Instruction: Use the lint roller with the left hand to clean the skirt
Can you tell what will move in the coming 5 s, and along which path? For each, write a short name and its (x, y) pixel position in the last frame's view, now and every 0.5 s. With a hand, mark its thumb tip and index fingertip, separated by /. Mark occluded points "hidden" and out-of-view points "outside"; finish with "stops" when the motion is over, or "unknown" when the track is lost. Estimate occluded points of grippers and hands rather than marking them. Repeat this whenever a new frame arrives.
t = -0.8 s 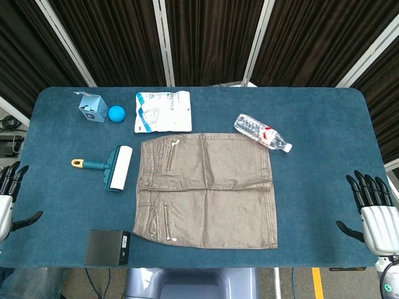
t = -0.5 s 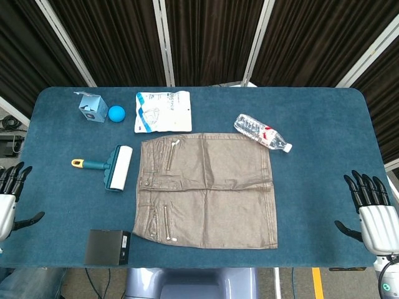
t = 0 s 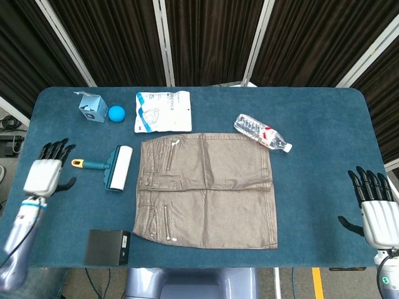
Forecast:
teal lint roller with white roll: (108, 167) (108, 167) (108, 167) (108, 167) (108, 167) (114, 164) (129, 161) (143, 165) (157, 171) (182, 182) (201, 191)
left robot hand: (75, 178)/(75, 146) (93, 171)/(95, 149) (101, 170)/(106, 153) (103, 171)/(107, 158) (103, 170)/(105, 161) (107, 168)/(110, 159) (120, 163)/(124, 154) (136, 165)/(141, 156) (153, 171)/(158, 160) (179, 180)/(185, 170) (197, 188)/(202, 176)
right robot hand: (339, 217)/(348, 171) (344, 217)/(356, 171) (347, 217)/(360, 172) (348, 217)/(361, 172) (348, 217)/(361, 172) (349, 217)/(363, 171) (353, 216)/(368, 169) (357, 214)/(376, 168) (362, 212)/(383, 166) (367, 212)/(390, 166) (371, 212)/(396, 167)

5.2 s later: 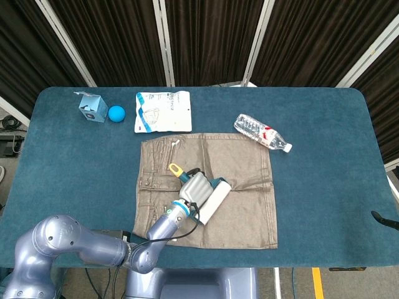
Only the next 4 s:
teal lint roller with white roll: (204, 194) (170, 174) (143, 160) (170, 173) (195, 186) (183, 179) (149, 166) (128, 163) (118, 164)
left robot hand: (201, 190)/(204, 176) (166, 173)/(170, 161) (138, 159)/(143, 148) (166, 172)/(169, 159) (193, 184)/(195, 170) (180, 178)/(181, 164) (145, 166)/(146, 152) (123, 164)/(125, 151) (112, 165)/(114, 150)
right robot hand: (372, 212)/(397, 167) (368, 212)/(392, 166) (363, 212)/(384, 166) (367, 211)/(390, 166) (371, 211)/(396, 167) (372, 211)/(398, 168) (368, 212)/(393, 166) (364, 212)/(386, 166) (362, 212)/(383, 166)

